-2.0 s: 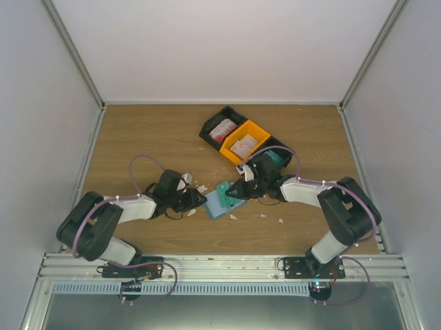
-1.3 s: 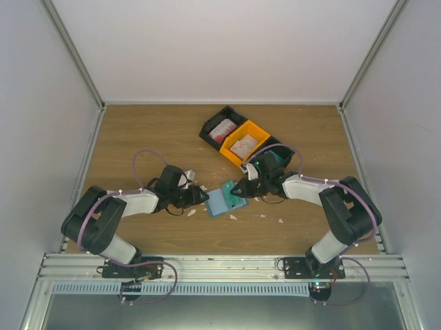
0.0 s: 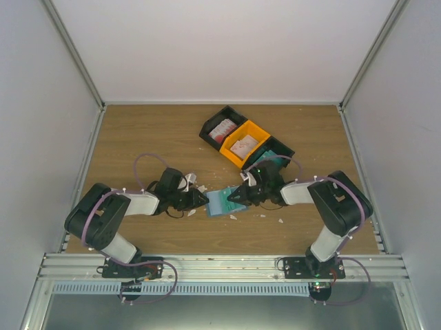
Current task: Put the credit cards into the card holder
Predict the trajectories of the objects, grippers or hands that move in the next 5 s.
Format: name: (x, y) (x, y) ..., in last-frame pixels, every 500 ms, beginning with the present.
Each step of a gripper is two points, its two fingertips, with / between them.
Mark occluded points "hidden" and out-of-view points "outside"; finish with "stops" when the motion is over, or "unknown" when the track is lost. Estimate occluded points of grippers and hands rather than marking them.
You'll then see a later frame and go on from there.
blue card holder: (226, 201) (225, 201) (226, 202) (227, 203) (230, 208) stops
teal credit card: (231, 199) (229, 200) (229, 200) (229, 201) (231, 207) (232, 209) (228, 210) stops
robot's left gripper: (204, 203)/(208, 201) (204, 203)/(207, 202) (206, 205)/(208, 204) (207, 205)/(209, 205) (211, 210)/(212, 210) (211, 211)/(212, 211) (213, 212)/(214, 211) (213, 212)/(214, 212) (207, 214)/(214, 212) (208, 216)/(216, 212) (211, 215)/(219, 211)
robot's right gripper: (228, 199)/(229, 199) (225, 200)/(225, 200) (226, 199)/(226, 199) (225, 197)/(229, 198) (230, 194)/(240, 195) (227, 205)/(239, 206) (220, 206)/(230, 208) (224, 198)/(235, 199) (242, 201)/(253, 201) (247, 213)/(256, 214) (245, 212)/(254, 212)

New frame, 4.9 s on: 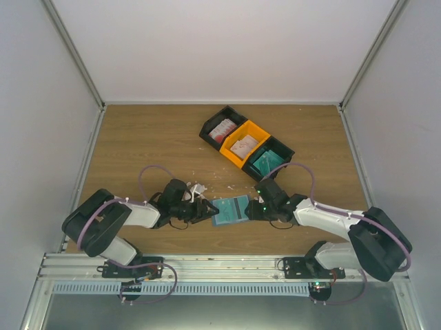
robot's left gripper: (211, 215)/(218, 211) (213, 214)/(219, 211) (217, 211)/(222, 210) (220, 208)/(224, 207) (225, 212)/(230, 212) (225, 208)/(228, 208) (226, 205)/(228, 205) (222, 206)/(226, 206) (210, 206)/(218, 205) (213, 207)/(220, 205) (215, 203)/(222, 202)
robot's right gripper: (246, 212)/(255, 212) (241, 213)/(248, 214) (236, 215)/(242, 215) (235, 212)/(242, 213) (234, 210)/(241, 210) (240, 196)/(248, 195) (241, 197)/(247, 196) (233, 205)/(235, 204) (230, 207)/(230, 207) (230, 204)/(234, 203) (228, 209)/(229, 209)

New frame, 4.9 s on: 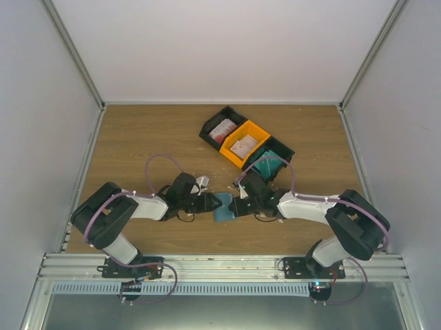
robot's left gripper: (214, 205)/(221, 204) (214, 202)/(220, 202) (214, 202)/(220, 202) (214, 202)/(218, 202) (213, 201)/(218, 202) (213, 200)/(217, 201) (211, 203)/(221, 204) (200, 207)/(210, 207) (209, 214)/(216, 213) (209, 212)/(215, 212) (212, 211)/(217, 211)
robot's right gripper: (229, 208)/(230, 208) (232, 203)/(239, 201) (231, 211)/(239, 206) (230, 211)/(237, 206) (231, 211)/(237, 205) (239, 197)/(246, 194) (242, 187)/(255, 185) (220, 193)/(234, 189) (226, 201)/(238, 198) (231, 206)/(244, 202) (233, 212)/(244, 207)

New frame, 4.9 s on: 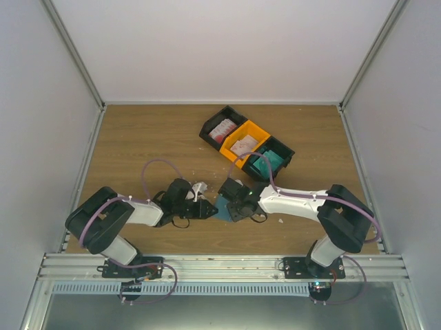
blue card holder: (226, 208) (229, 206) (231, 204) (232, 204) (231, 204) (231, 203) stops
robot's left gripper: (212, 211)/(217, 211) (213, 212)/(217, 211) (216, 212)/(221, 211) (218, 209)/(223, 209) (219, 209)/(224, 208) (220, 208)/(225, 207) (222, 205)/(227, 205) stops
robot's right gripper: (233, 213)/(244, 207) (244, 202)/(256, 199) (243, 199)/(254, 198) (246, 196)/(253, 196) (248, 196)/(248, 196) (240, 193)/(240, 193) (235, 194)/(235, 194) stops

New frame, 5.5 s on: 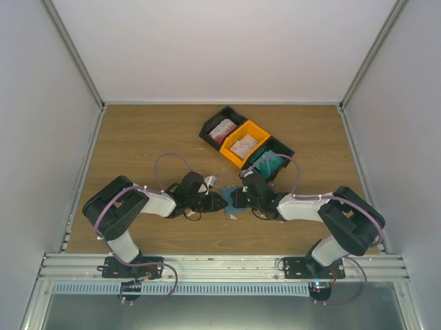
robot's right gripper: (232, 196)/(232, 196) (232, 196)/(232, 196) (231, 195)/(231, 195) (231, 195)/(231, 195) (232, 197)/(232, 197) (232, 197)/(232, 197) (232, 198)/(232, 198) (227, 197)/(232, 196) (232, 200)/(240, 198) (233, 201)/(241, 200) (236, 201)/(244, 199)

